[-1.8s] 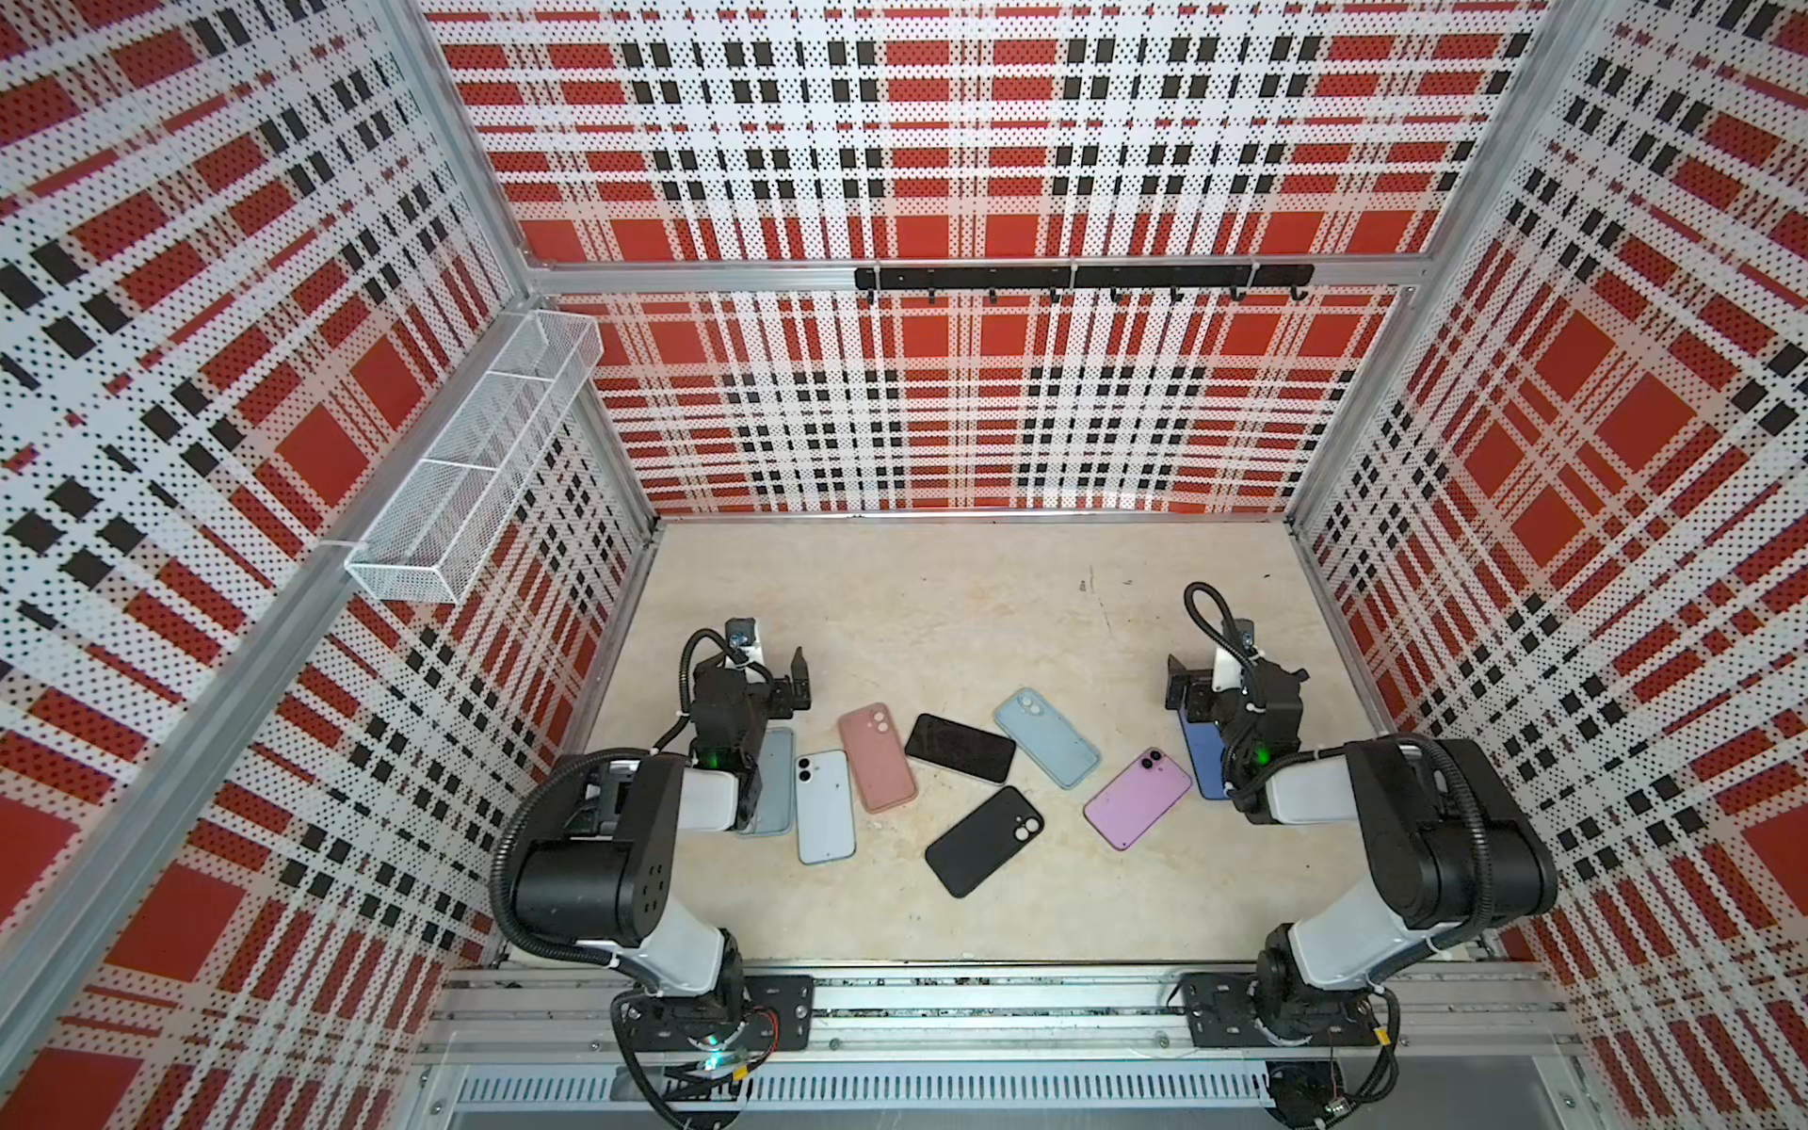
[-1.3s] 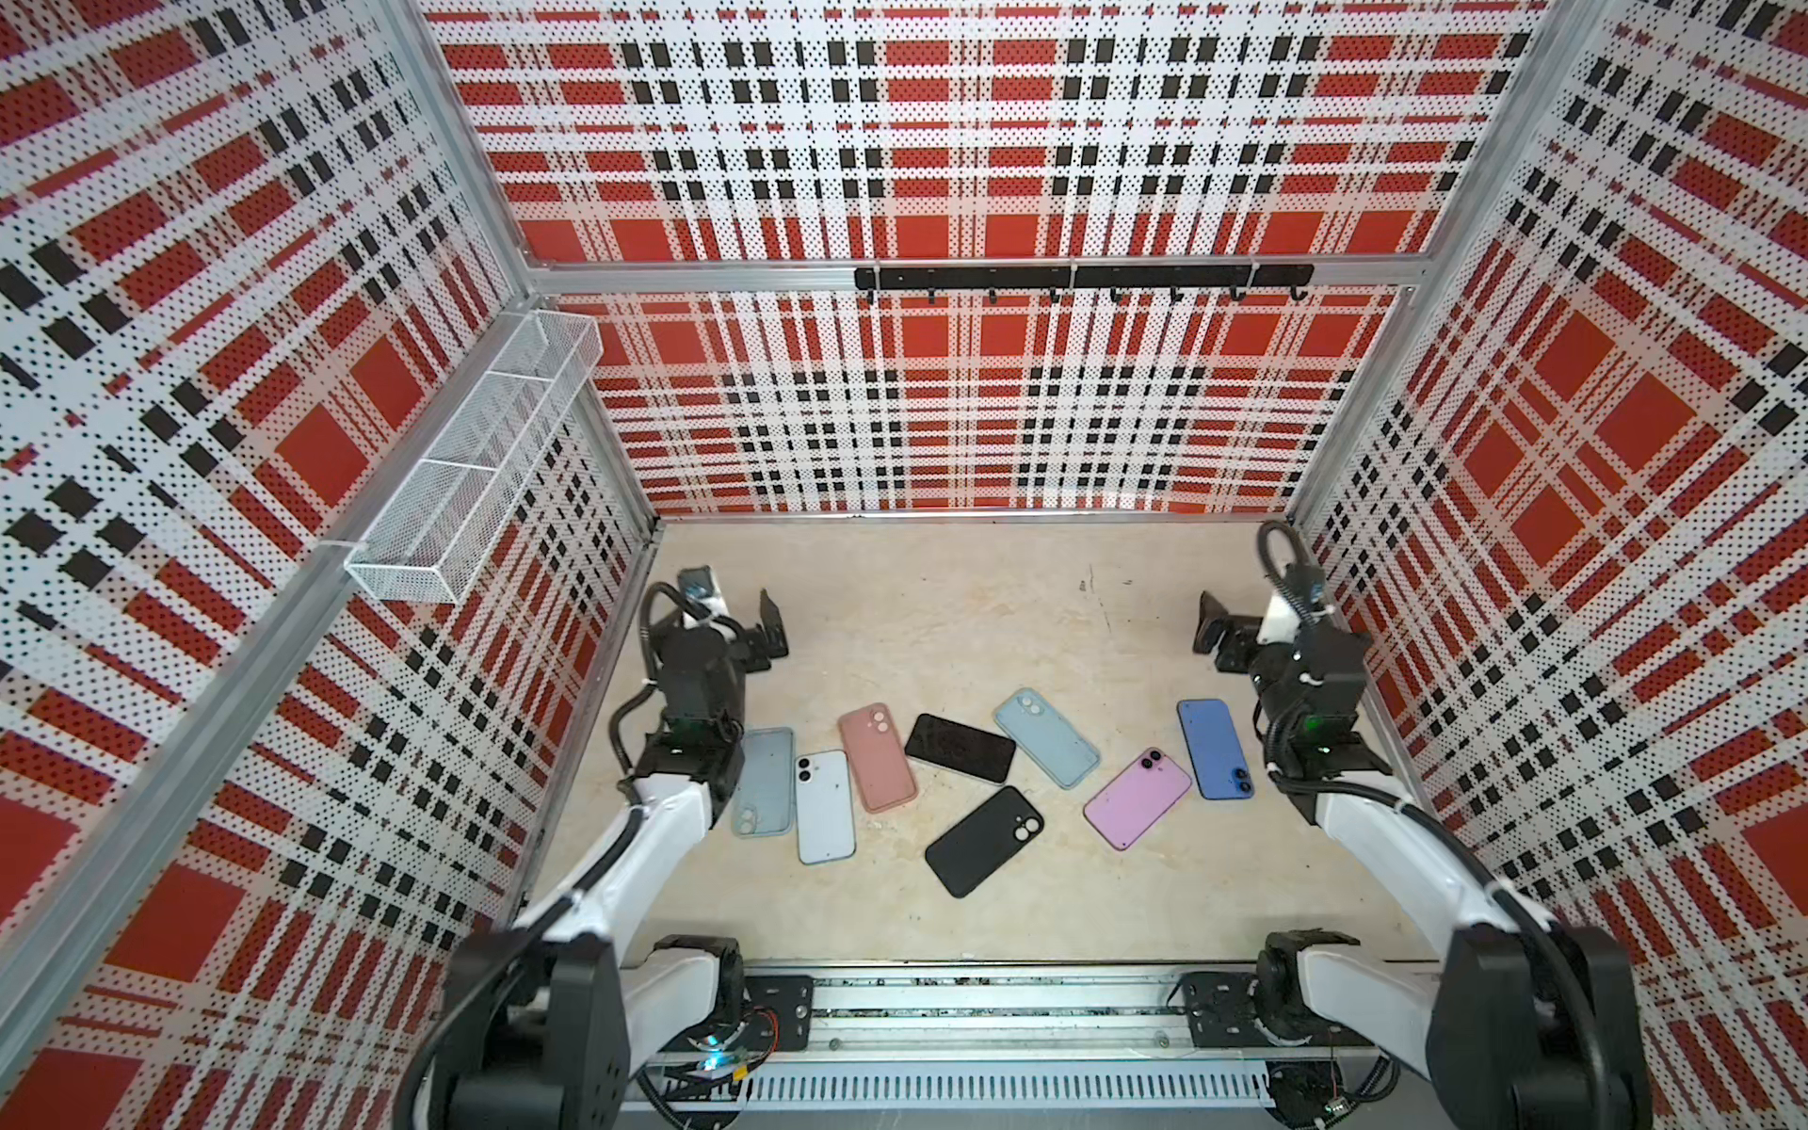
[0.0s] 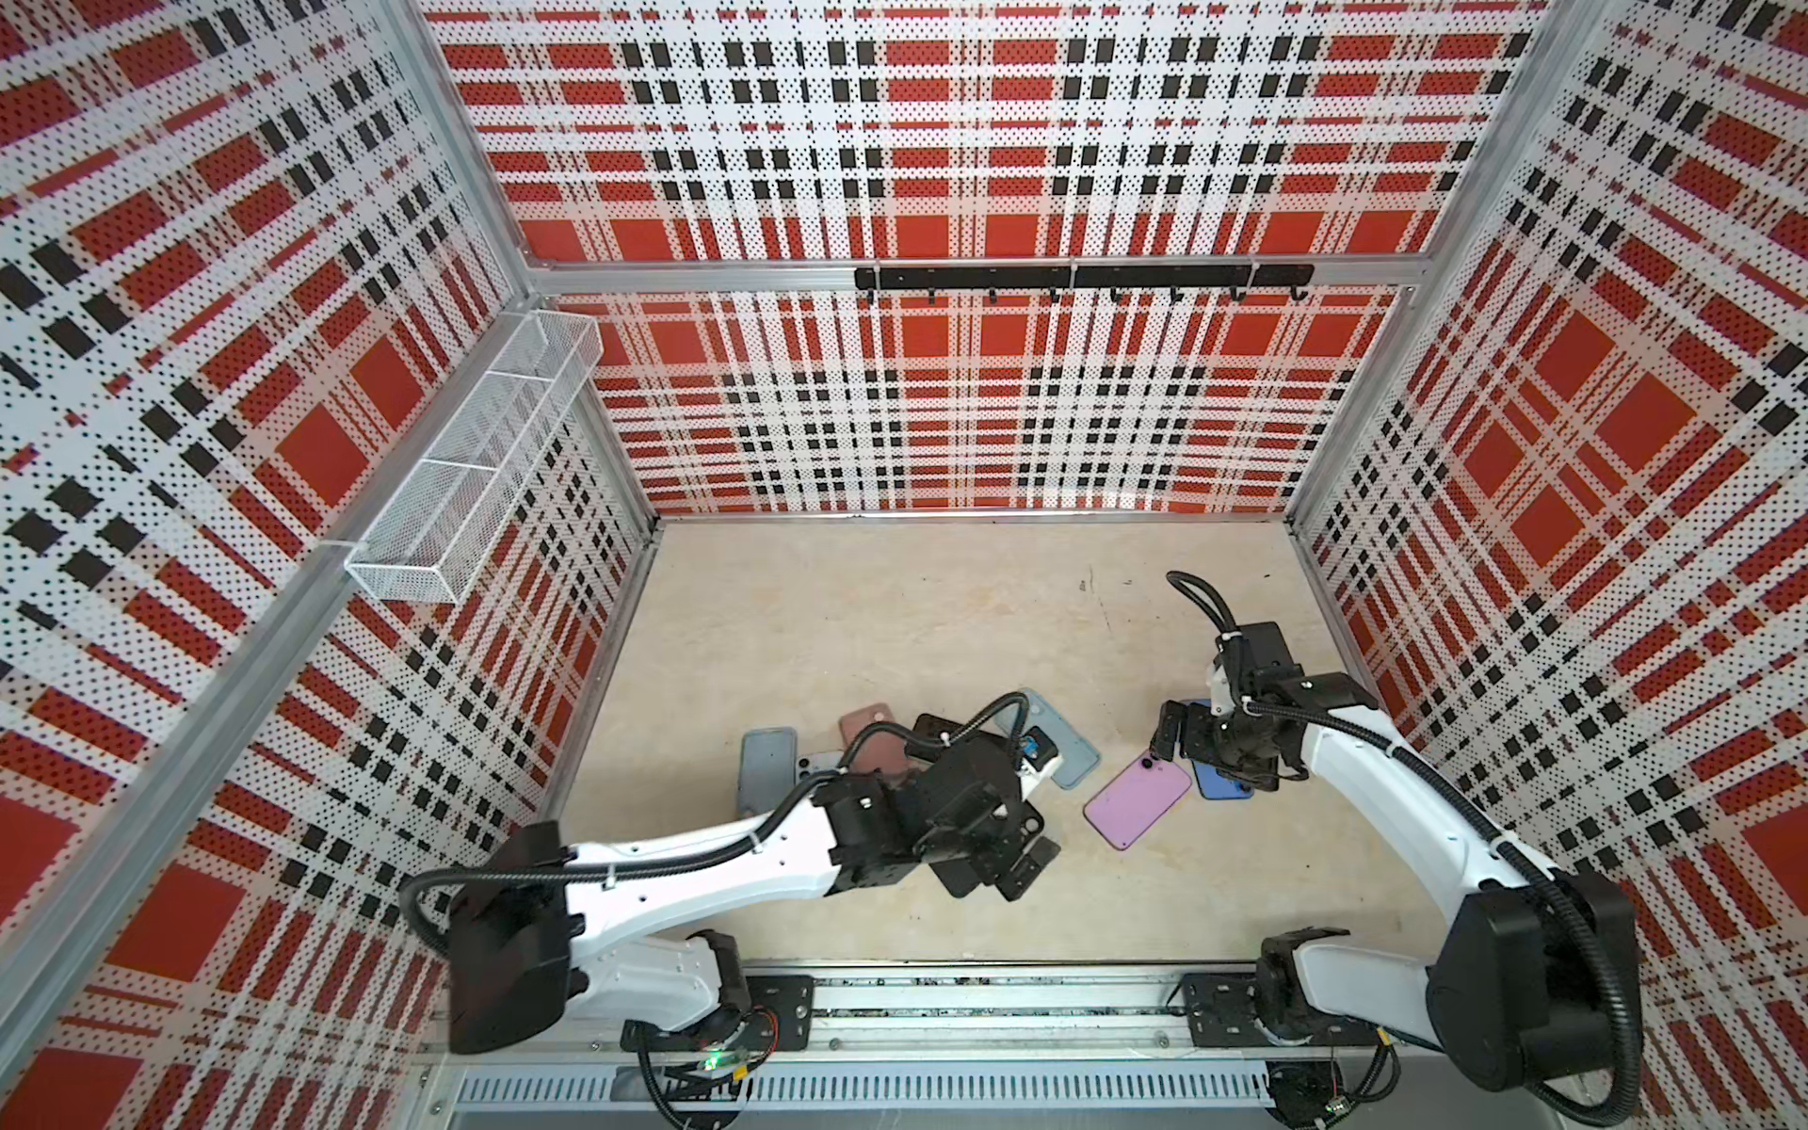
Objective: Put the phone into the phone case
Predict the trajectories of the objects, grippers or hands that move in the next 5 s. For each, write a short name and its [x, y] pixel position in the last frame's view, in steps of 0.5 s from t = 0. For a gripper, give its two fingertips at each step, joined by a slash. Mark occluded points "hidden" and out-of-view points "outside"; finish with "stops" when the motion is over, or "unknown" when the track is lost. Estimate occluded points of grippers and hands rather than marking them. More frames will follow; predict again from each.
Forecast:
pink phone: [1136, 799] hidden [1136, 799] [1136, 799] [1136, 799] [1117, 810] [1110, 814] [1115, 811] [1118, 811] [1124, 805] [1147, 734]
robot's left gripper: [1002, 787]/[1054, 849] [1118, 784]/[1166, 852] [1111, 789]/[1157, 849] [1113, 781]/[1154, 828] [1117, 788]/[1149, 827] [1091, 795]/[1124, 834] [1092, 795]/[1126, 831] [1095, 796]/[1129, 830] [1102, 805]/[1137, 835] [1107, 803]/[1142, 829] [1091, 773]/[1138, 807]
robot's right gripper: [1154, 748]/[1223, 769] [1216, 702]/[1278, 749] [1266, 725]/[1316, 788] [1258, 720]/[1305, 783] [1256, 717]/[1301, 780] [1229, 740]/[1271, 801] [1157, 780]/[1196, 830] [1139, 782]/[1161, 817] [1145, 790]/[1153, 802] [1152, 781]/[1155, 785] [1174, 707]/[1176, 709]

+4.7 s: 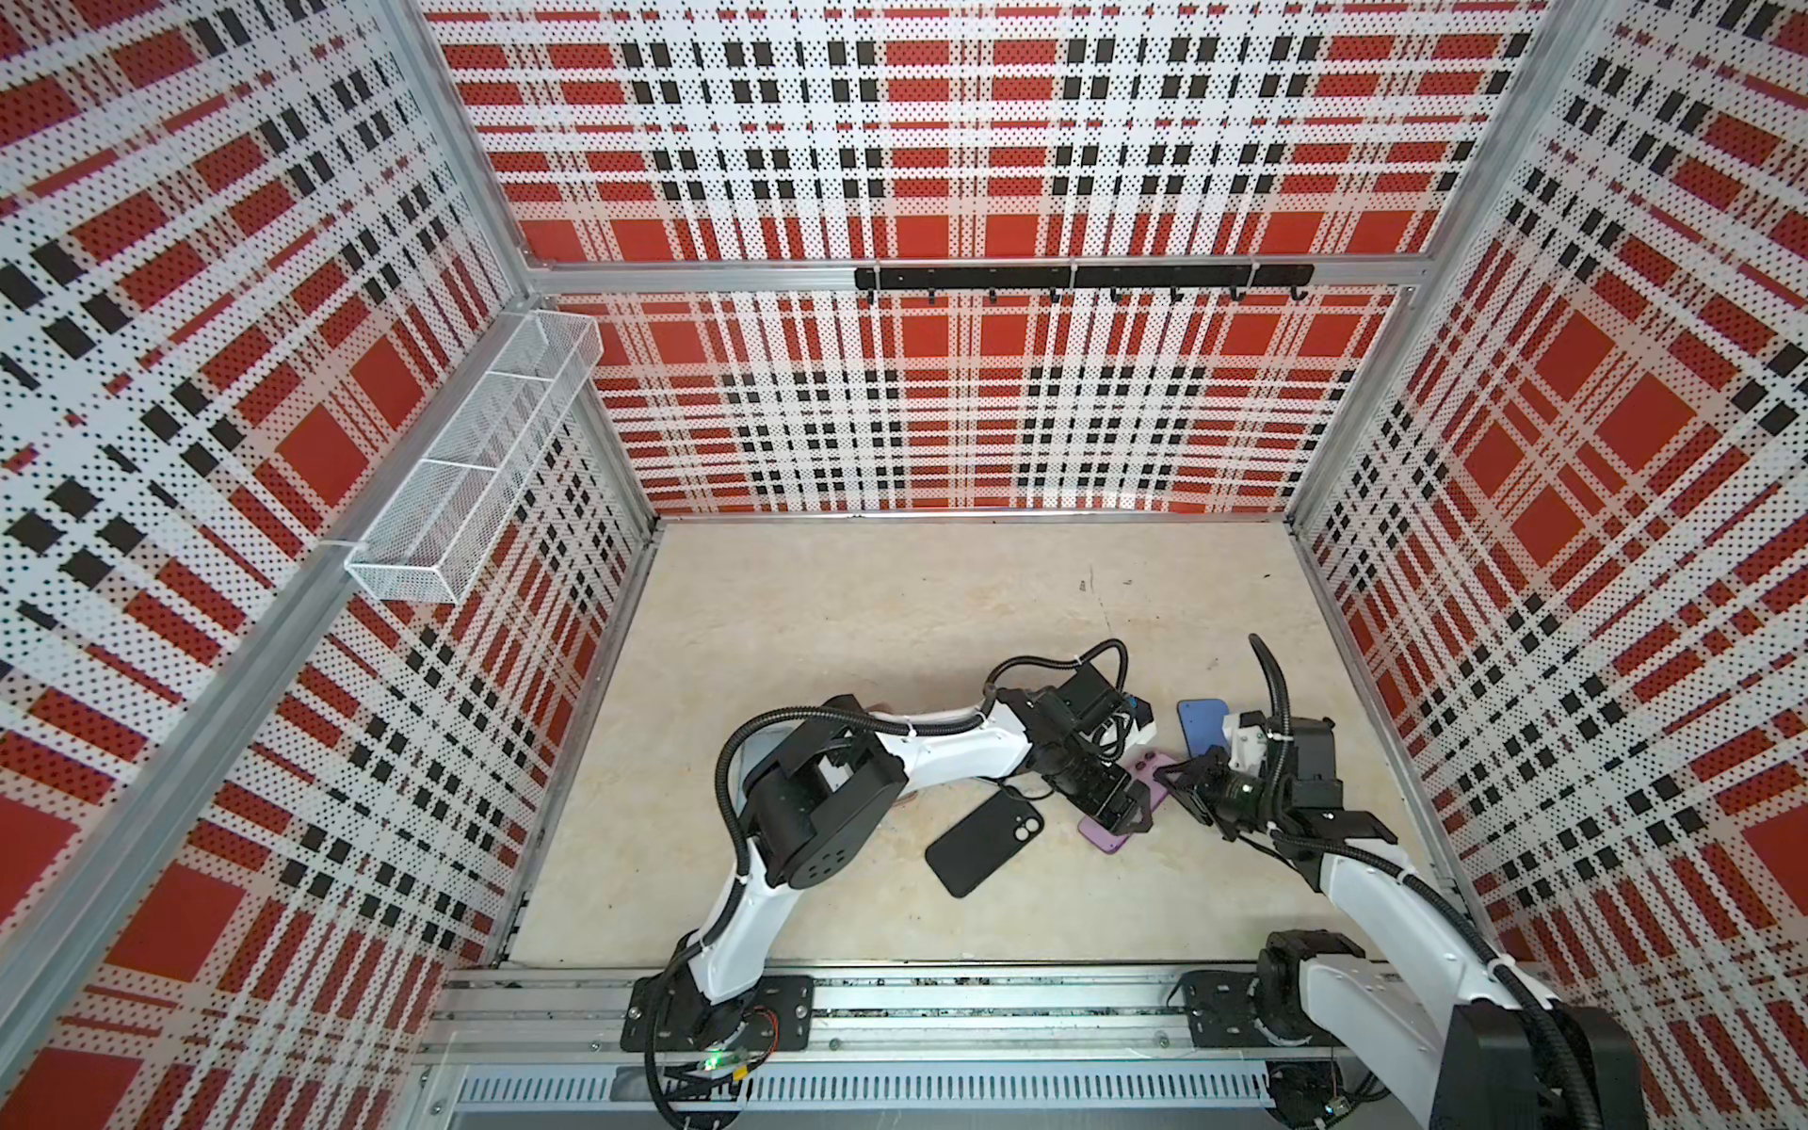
pink phone: [1127, 802] [1149, 699] [1132, 629] [1106, 603] [1083, 605] [1053, 609] [1006, 640] [1004, 679] [1014, 699] stops
robot's left gripper: [1108, 797]/[1149, 828] [1073, 723]/[1122, 760] [1011, 676]/[1041, 691] [1046, 656]/[1055, 664] [1050, 639]/[1051, 640] [1032, 646]/[1033, 647] [964, 675]/[967, 680] [965, 676]/[966, 681] [976, 691]/[977, 696] stops
robot's right gripper: [1158, 772]/[1160, 775] [1184, 668]/[1186, 670] [1162, 585]/[1163, 586] [1122, 571]/[1121, 571] [1103, 570]/[1103, 570] [1095, 561]/[1102, 567] [1122, 585]/[1140, 612] [1105, 637]/[1112, 678] [1070, 652]/[1073, 686] [1051, 660]/[1052, 677] [1034, 661]/[1034, 664]

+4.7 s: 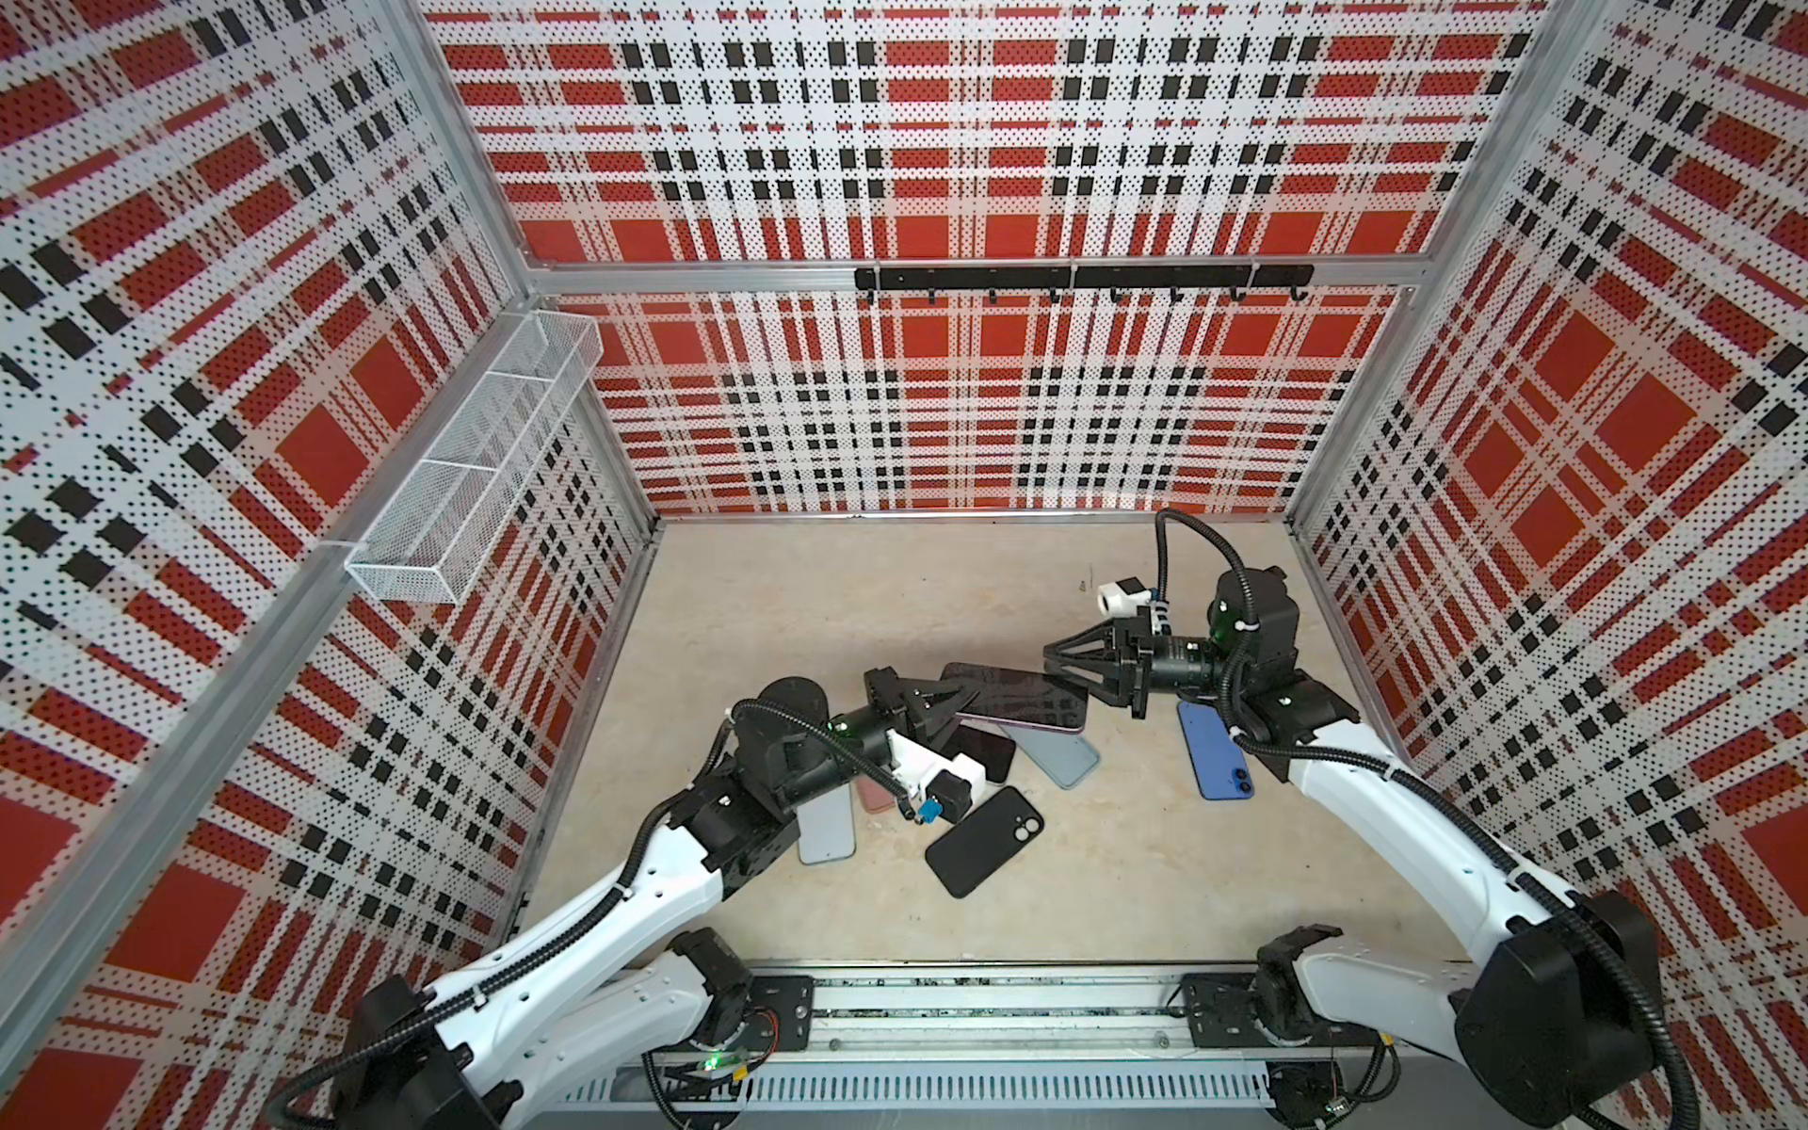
pink phone: [1011, 695] [1011, 690] [1011, 685] [1011, 680] [1031, 642] [1048, 618] [1063, 630] [1080, 659] [1085, 667] [1088, 665] [1124, 650]
salmon pink phone case: [876, 757] [876, 757] [876, 757] [876, 757] [876, 757] [876, 757] [876, 757] [876, 757] [876, 757] [879, 733] [902, 680]
robot's left gripper: [976, 689]/[976, 693] [975, 684]/[975, 688] [974, 678]/[974, 683] [974, 674]/[974, 678] [962, 651]/[965, 678] [932, 632]/[951, 680] [869, 596]/[914, 612] [884, 719]/[913, 709] [876, 724]/[896, 716] [892, 709]/[892, 708] [938, 612]/[939, 612]
robot's right gripper: [1044, 655]/[1044, 668] [1032, 660]/[1032, 663] [1030, 656]/[1031, 671] [1031, 661]/[1031, 664] [1057, 625]/[1057, 628] [1075, 590]/[1075, 593] [1092, 613]/[1093, 615] [1103, 638]/[1105, 640] [1104, 642]/[1106, 644] [1105, 644]/[1107, 646] [1149, 620]/[1152, 623]

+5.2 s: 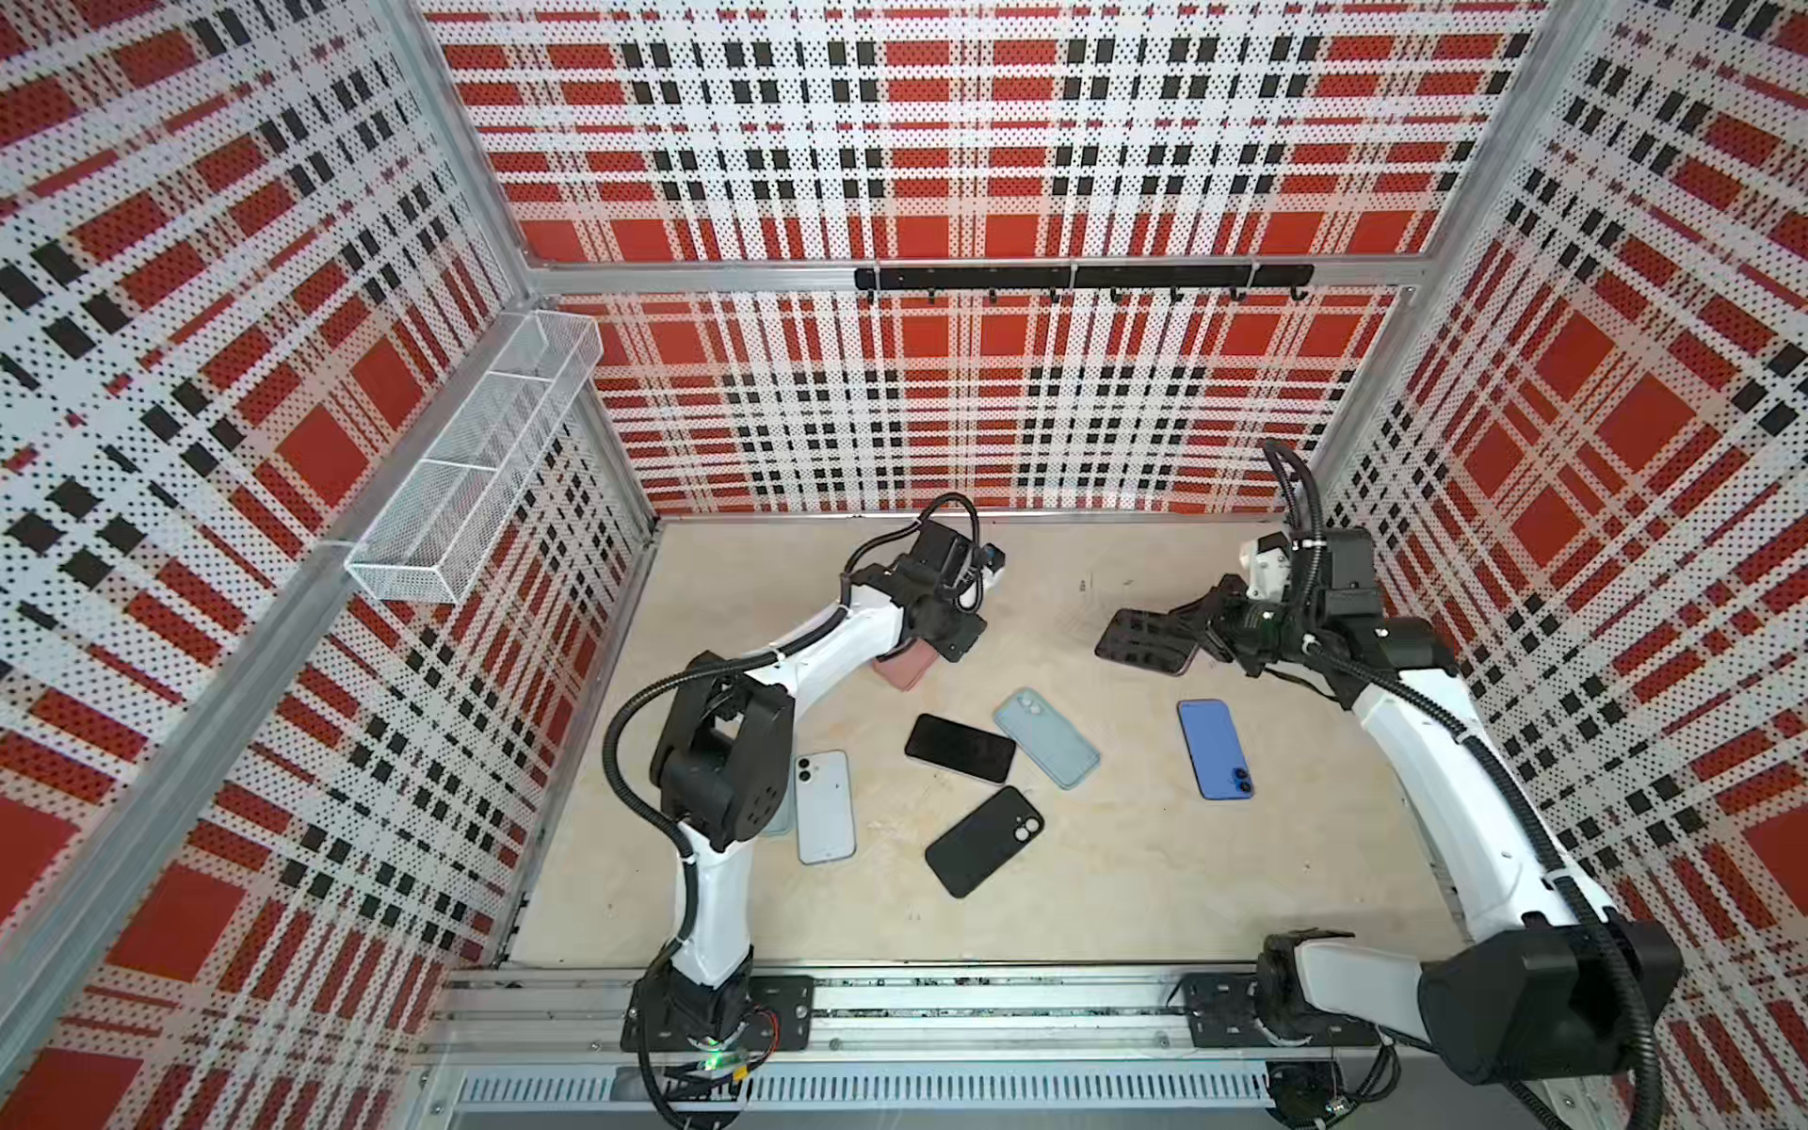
pink phone: [1147, 641] [1147, 641] [1150, 636] [1057, 619] [1038, 632] [1031, 625] [1016, 638] [990, 643] [963, 647] [949, 647] [943, 650]
robot's left gripper: [968, 631]/[968, 631] [979, 687]/[979, 687] [938, 649]/[945, 659] [832, 599]/[849, 596] [852, 689]/[866, 682] [873, 668]/[873, 668] [897, 642]/[898, 642] [884, 647]/[904, 643] [882, 634]/[901, 623] [887, 659]/[905, 647] [896, 656]/[912, 644]
robot's right gripper: [1168, 617]/[1170, 620] [1166, 617]/[1169, 619] [1169, 608]/[1172, 610] [1067, 588]/[1069, 589] [1044, 603]/[1046, 604] [1039, 597]/[1041, 598] [1024, 611]/[1026, 613] [1003, 601]/[1005, 603] [972, 619]/[974, 621] [957, 626]/[959, 628] [954, 630]/[956, 632]

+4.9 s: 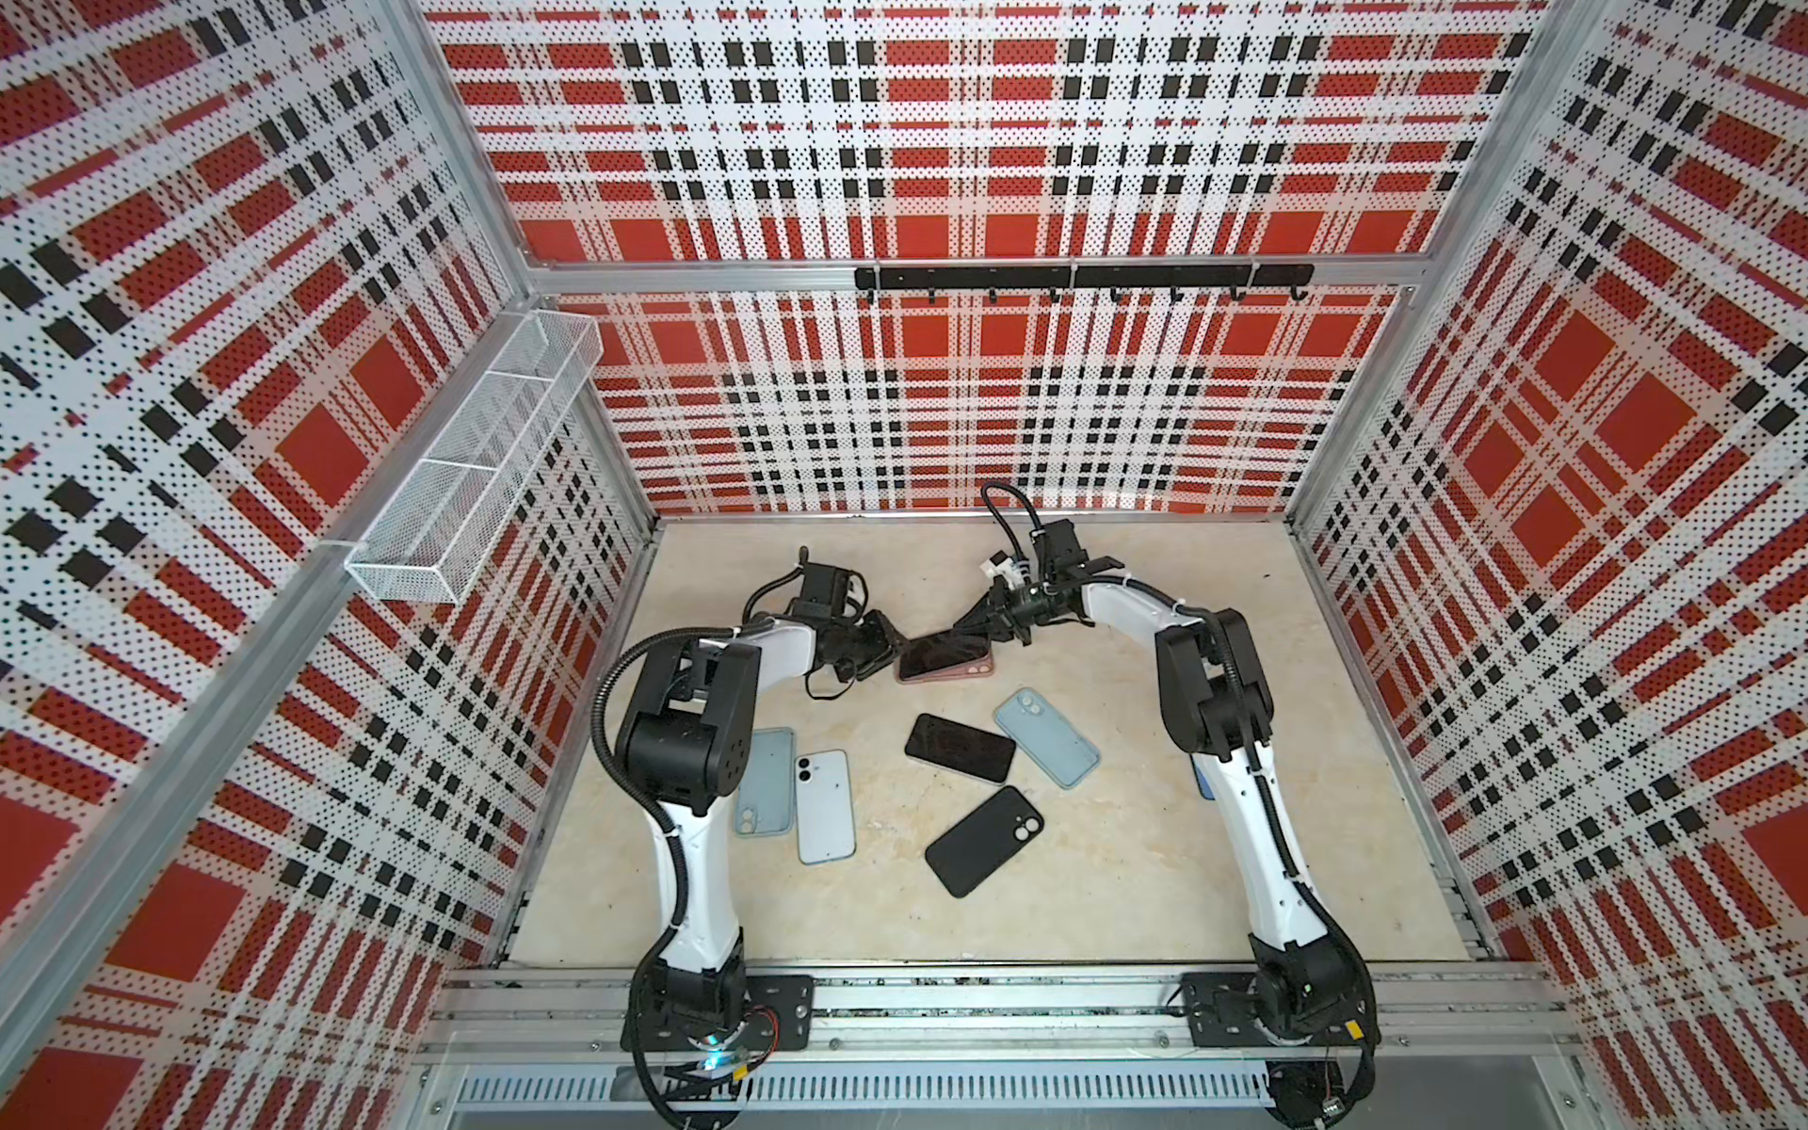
robot's right gripper: [955, 630]/[956, 632] [950, 629]/[952, 631] [949, 625]/[951, 627] [947, 622]/[963, 632] [974, 609]/[1001, 617] [986, 632]/[1014, 636] [972, 661]/[1002, 657] [970, 664]/[1000, 659] [970, 662]/[1001, 663] [971, 660]/[993, 669] [972, 653]/[984, 662]

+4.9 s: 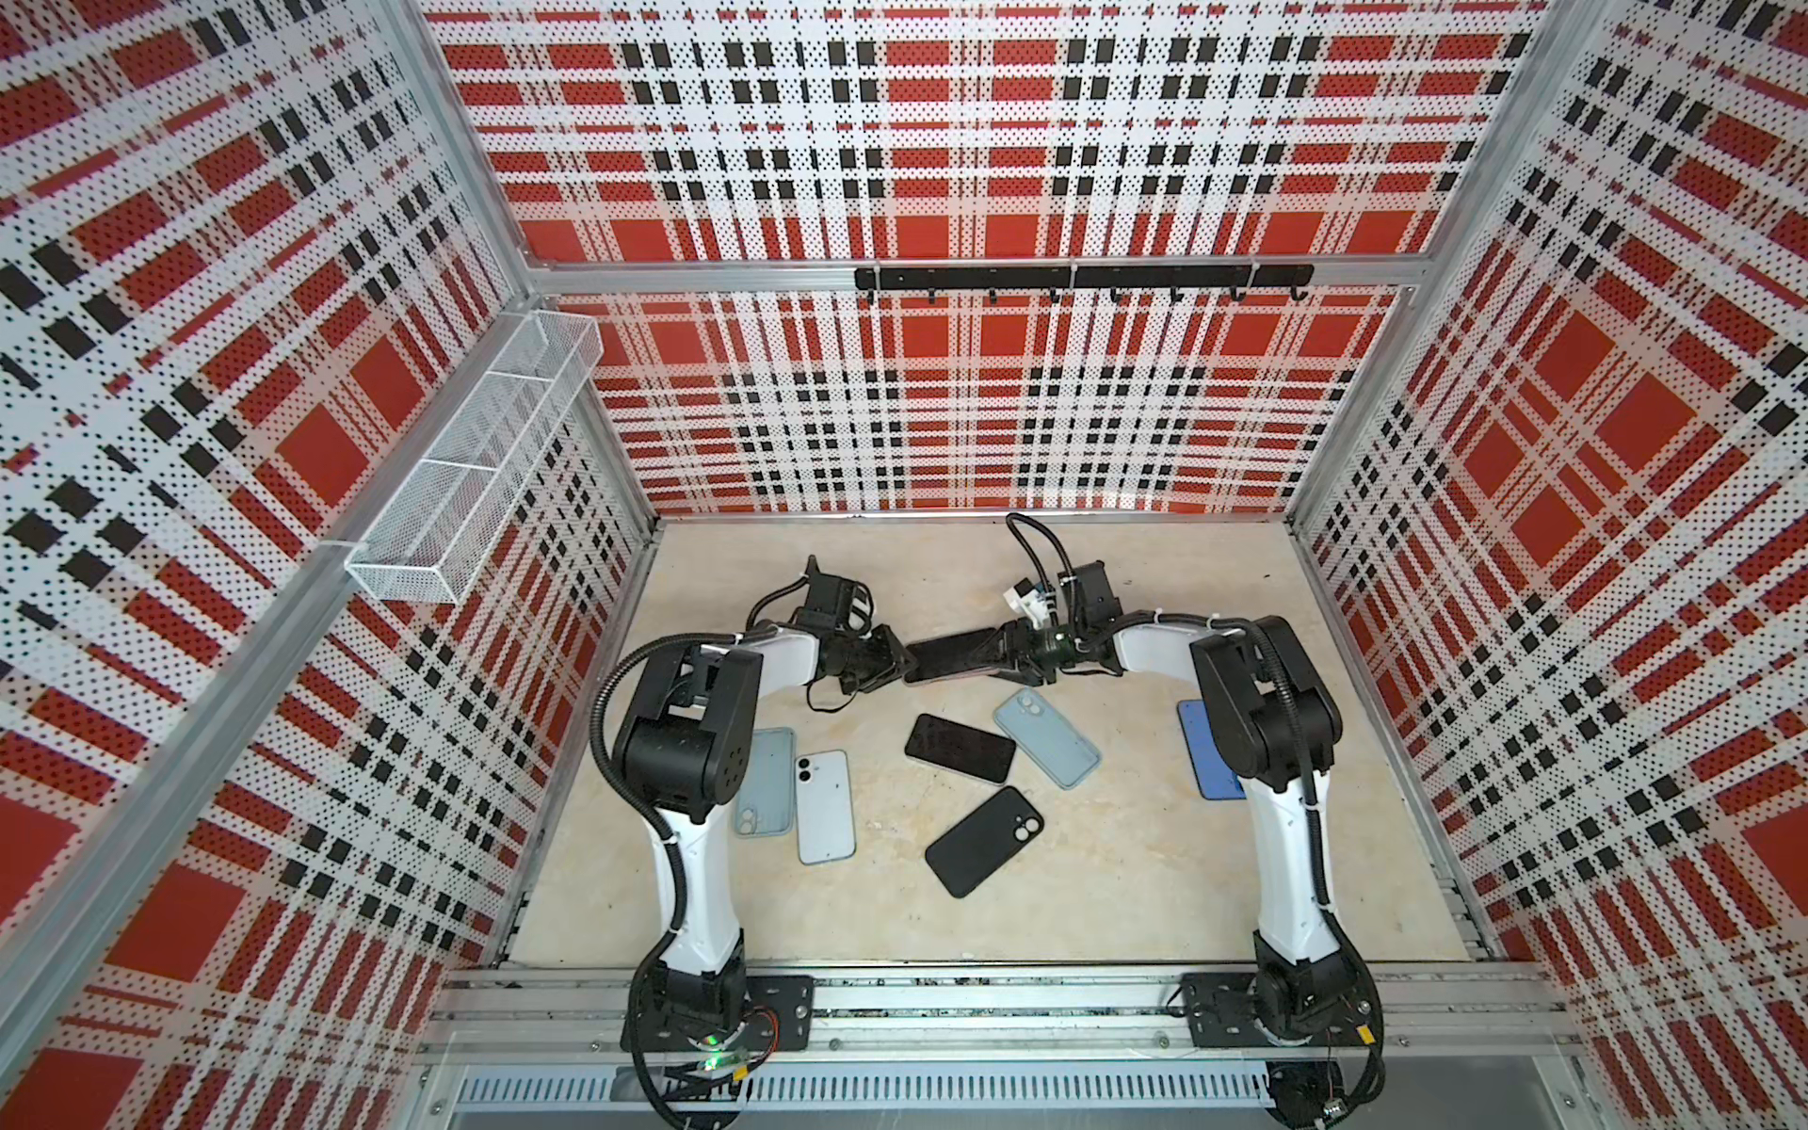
pink phone: [952, 653] [949, 647] [959, 606] [960, 582] [954, 575] [949, 573] [955, 576] [955, 576] [957, 575] [966, 582] [968, 585]
salmon pink phone case: [952, 655] [949, 650] [959, 609] [960, 584] [954, 578] [949, 576] [955, 579] [955, 579] [957, 578] stops
robot's left gripper: [906, 671]/[919, 663] [908, 672]/[920, 664] [880, 652]/[917, 625] [906, 591]/[920, 569] [935, 579]/[938, 569] [937, 572]/[937, 569] [942, 576]/[942, 574] stops
robot's right gripper: [970, 659]/[984, 670] [978, 653]/[980, 654] [988, 635]/[991, 638] [992, 588]/[994, 591] [985, 589]/[986, 592] [984, 590]/[985, 593] [991, 565]/[995, 574] [987, 552]/[988, 556] stops

